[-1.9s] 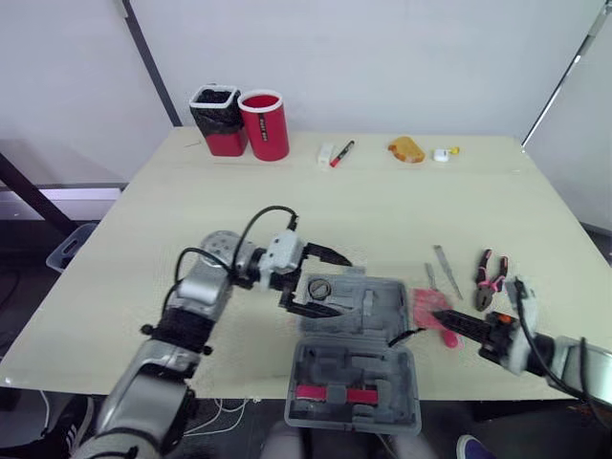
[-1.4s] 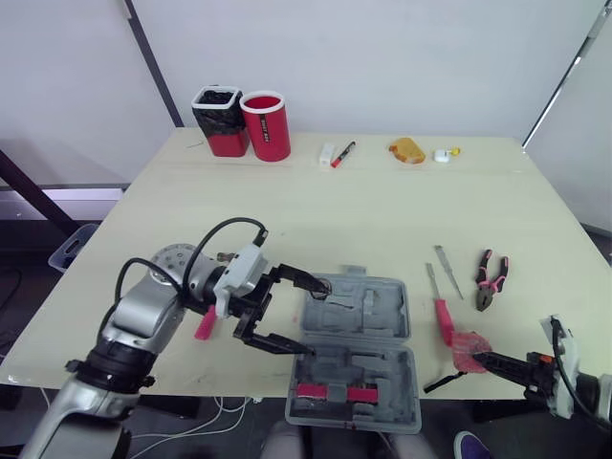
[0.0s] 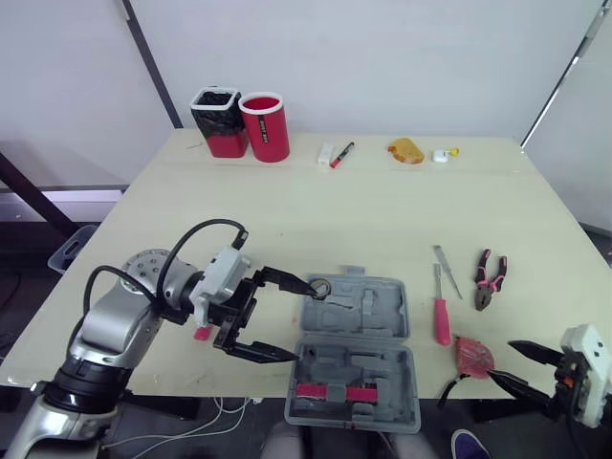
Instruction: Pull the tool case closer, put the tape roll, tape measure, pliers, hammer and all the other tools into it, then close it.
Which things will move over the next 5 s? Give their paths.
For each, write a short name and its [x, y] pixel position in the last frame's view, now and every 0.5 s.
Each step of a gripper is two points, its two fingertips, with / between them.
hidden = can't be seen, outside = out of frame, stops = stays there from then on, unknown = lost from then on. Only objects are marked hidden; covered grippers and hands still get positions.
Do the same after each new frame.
pink tape measure: [474, 358] [476, 358] [478, 350] [472, 351] [467, 352] [473, 346] [469, 331] [433, 314] [398, 298] [388, 294] [384, 292]
left gripper: [318, 294]/[299, 358] [314, 301]/[296, 365] [314, 306]/[296, 372] [315, 305]/[298, 371] [316, 305]/[299, 371] [317, 304]/[300, 369] [313, 298]/[300, 359] [298, 284]/[296, 339] [283, 270]/[292, 320] stops
right gripper: [487, 371]/[507, 342] [465, 381]/[472, 339] [469, 381]/[478, 339] [463, 377]/[475, 339] [457, 371]/[473, 340] [460, 360]/[479, 334] [458, 346]/[472, 316] [428, 329]/[436, 301] [397, 311]/[399, 286] [388, 307]/[389, 283] [385, 303]/[387, 279]

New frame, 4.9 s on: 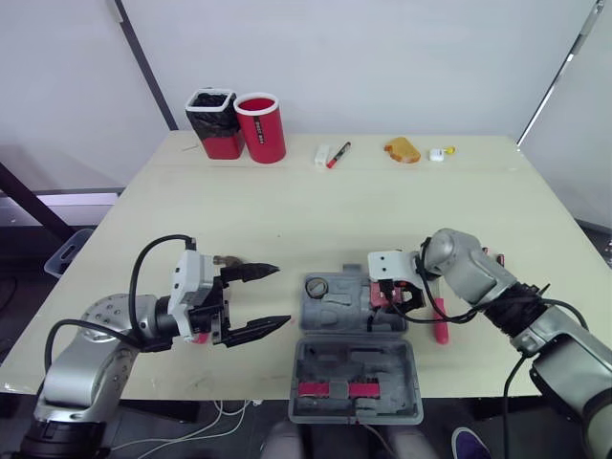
left gripper: [281, 269]/[292, 317] [281, 271]/[292, 319] [282, 271]/[292, 319] [281, 269]/[292, 317] [269, 264]/[283, 308] [228, 270]/[250, 303] [175, 304]/[206, 325] [154, 324]/[188, 341] [203, 297]/[229, 324] [278, 265]/[289, 307] [312, 261]/[314, 312]
right gripper: [384, 307]/[386, 282] [386, 289]/[392, 267] [378, 284]/[385, 267] [376, 290]/[383, 275] [380, 296]/[387, 282] [433, 294]/[447, 283] [499, 331]/[530, 322] [525, 363]/[568, 355] [502, 330]/[544, 323] [479, 295]/[513, 295] [468, 292]/[501, 294]

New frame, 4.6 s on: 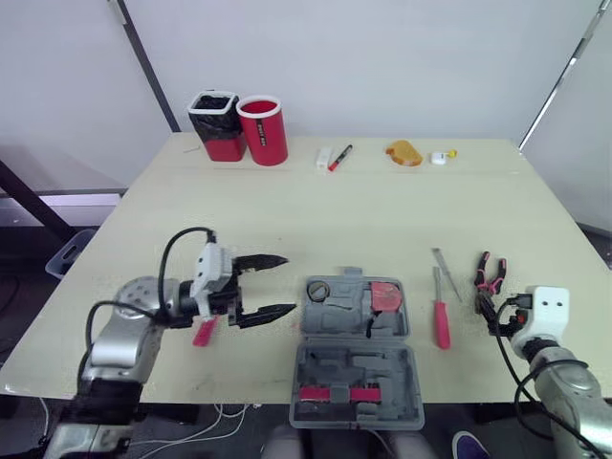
pink and black pliers: [489, 283] [487, 282] [484, 279] [485, 279] [484, 271] [440, 265] [366, 283] [345, 310] [343, 314] stops
left gripper: [289, 260]/[297, 305] [318, 261]/[319, 314] [329, 263]/[326, 318] [327, 263]/[325, 318] [320, 262]/[319, 317] [299, 268]/[297, 320] [270, 277]/[267, 326] [261, 280]/[258, 329] [262, 281]/[258, 330] [263, 281]/[260, 330] [267, 282]/[263, 331]
right gripper: [478, 295]/[508, 297] [466, 291]/[499, 293] [471, 291]/[492, 292] [479, 294]/[492, 293] [484, 290]/[496, 285] [453, 283]/[460, 273] [386, 295]/[388, 282] [363, 316]/[364, 303] [360, 321]/[362, 308] [350, 320]/[352, 300] [340, 314]/[342, 295]

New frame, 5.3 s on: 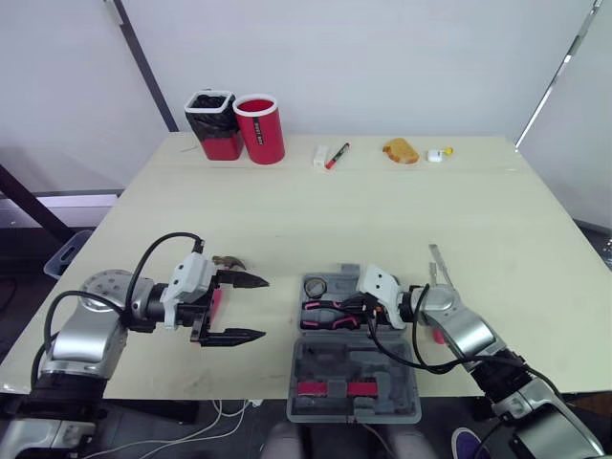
left gripper: [270, 284]/[266, 333] [270, 287]/[268, 335] [254, 286]/[258, 330] [210, 293]/[228, 328] [161, 326]/[192, 348] [147, 337]/[180, 359] [200, 326]/[221, 358] [258, 319]/[265, 351] [280, 339]/[280, 342] [296, 340]/[296, 343] [305, 334]/[305, 337]
right gripper: [338, 309]/[340, 303] [337, 311]/[340, 306] [354, 298]/[357, 293] [407, 299]/[418, 291] [481, 355]/[514, 338] [506, 376]/[544, 358] [465, 359]/[495, 335] [420, 338]/[436, 314] [412, 336]/[413, 333] [404, 342]/[404, 339] [401, 340]/[402, 337]

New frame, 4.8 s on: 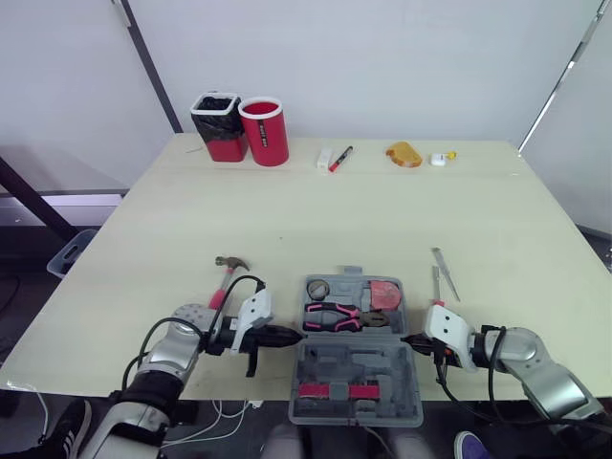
pink tape measure: [385, 295] [387, 294] [382, 279] [383, 271] [382, 269] [382, 268] stops
pink and black pliers: [345, 317] [346, 317] [343, 300] [345, 291] [344, 289] stops
grey tool case: [355, 348] [356, 347] [353, 328] [353, 317] [355, 315] stops
left gripper: [303, 336]/[303, 339] [309, 333]/[308, 336] [308, 316]/[307, 318] [310, 304]/[309, 307] [311, 303]/[310, 306] [311, 301]/[310, 304] [309, 301]/[308, 304] stops
right gripper: [401, 340]/[402, 338] [401, 339]/[402, 337] [395, 320]/[396, 317] [395, 312]/[396, 309] [395, 307]/[396, 304] stops

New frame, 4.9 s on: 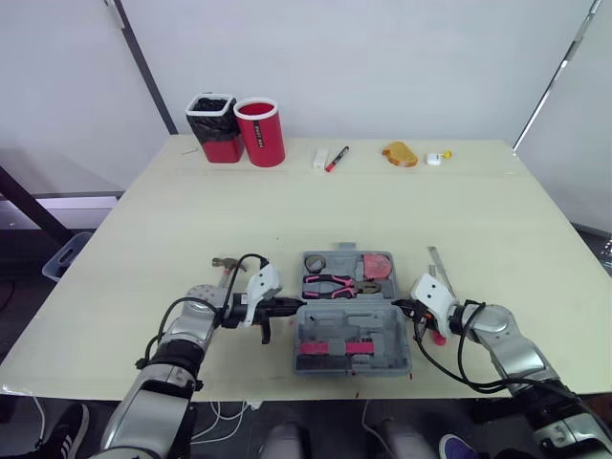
left gripper: [307, 302]/[306, 305] [297, 304]/[296, 307] [250, 296]/[253, 302] [182, 320]/[204, 333] [152, 332]/[187, 349] [169, 314]/[206, 325] [216, 293]/[246, 314] [263, 279]/[277, 318] [287, 270]/[293, 315] [295, 262]/[301, 307] [296, 256]/[302, 304]
right gripper: [390, 304]/[391, 301] [406, 304]/[407, 301] [454, 312]/[457, 309] [501, 346]/[527, 336] [518, 365]/[557, 349] [493, 355]/[524, 327] [462, 315]/[491, 290] [447, 279]/[479, 268] [440, 271]/[468, 266] [439, 270]/[455, 266] [442, 268]/[449, 264]

